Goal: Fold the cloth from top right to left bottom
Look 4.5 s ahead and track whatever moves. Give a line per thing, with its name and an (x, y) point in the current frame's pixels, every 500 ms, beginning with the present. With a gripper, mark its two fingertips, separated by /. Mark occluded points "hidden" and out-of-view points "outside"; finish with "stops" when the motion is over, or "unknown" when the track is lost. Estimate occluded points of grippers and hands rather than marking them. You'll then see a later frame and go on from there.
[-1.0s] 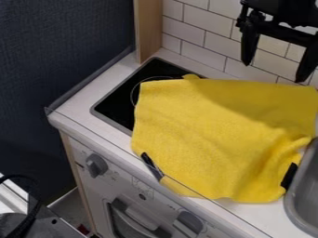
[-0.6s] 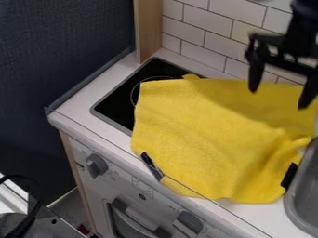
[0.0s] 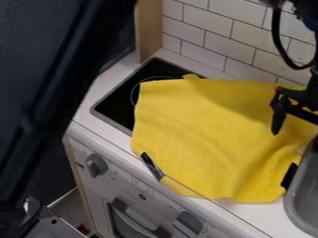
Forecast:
yellow cloth: (222, 133) (222, 133) (221, 134) (214, 122) (194, 109) (164, 102) (149, 98) (147, 102) stops
robot gripper: (275, 134)/(316, 150) (277, 144)/(308, 158) (282, 141)/(293, 147) (257, 93)/(264, 96) (191, 51)/(198, 52) (132, 47)/(142, 47) (108, 48)/(127, 48) (104, 40)/(140, 41) (148, 38)/(190, 46) (192, 38)/(238, 52)

